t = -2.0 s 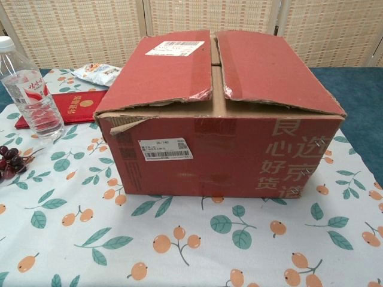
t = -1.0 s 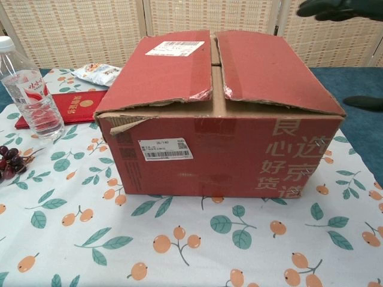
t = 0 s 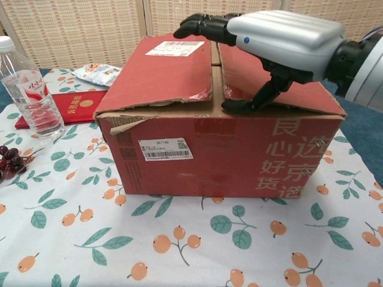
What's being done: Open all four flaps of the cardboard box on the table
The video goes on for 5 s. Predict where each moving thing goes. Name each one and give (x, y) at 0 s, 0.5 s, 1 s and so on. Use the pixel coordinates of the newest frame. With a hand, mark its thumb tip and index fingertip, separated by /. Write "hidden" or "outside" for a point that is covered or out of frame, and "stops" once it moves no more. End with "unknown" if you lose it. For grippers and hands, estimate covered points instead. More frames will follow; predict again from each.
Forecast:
red cardboard box: (218, 116) (221, 112) (227, 112) (224, 116) (223, 117) (223, 117) (223, 117) (223, 117) (223, 117) (223, 117) (219, 114)
left robot hand: outside outside outside outside (17, 126)/(36, 47) (74, 122)/(83, 43) (135, 118)/(143, 42) (169, 110)/(178, 39) (177, 106)/(186, 37) (180, 95)/(190, 23) (151, 49)/(156, 0)
right robot hand: (223, 105)/(175, 35) (282, 41)/(244, 6) outside outside outside outside outside outside outside outside outside

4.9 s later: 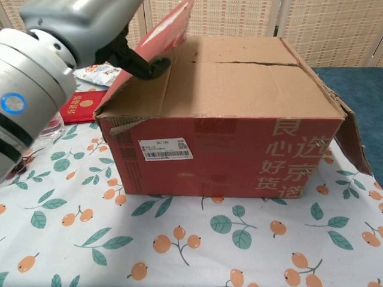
red cardboard box: (221, 115) (212, 109) (213, 116) (220, 118) (220, 118) (220, 118) (220, 118) (220, 114) (220, 106) (220, 109) (220, 118)
left robot hand: (169, 62)/(177, 0) (75, 0)/(75, 0) (7, 19)/(0, 0) outside outside outside outside outside outside outside outside
right robot hand: outside outside outside outside outside (247, 64)/(218, 27) (242, 58)/(217, 24) (243, 46)/(217, 2) outside outside outside

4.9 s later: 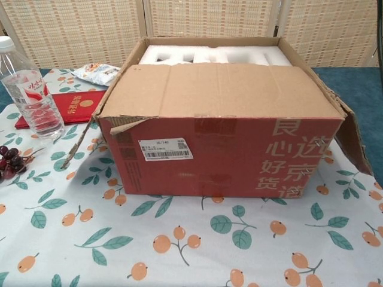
red cardboard box: (220, 118) (220, 118) (220, 118) (220, 118) (220, 115) (220, 105) (220, 109) (220, 131) (220, 140) stops
right robot hand: outside outside (279, 40)/(249, 7) (274, 57)/(245, 28) (279, 46)/(250, 24) (288, 20)/(263, 8) (377, 60)/(314, 18) (372, 76)/(314, 17) (378, 98)/(318, 31) outside outside

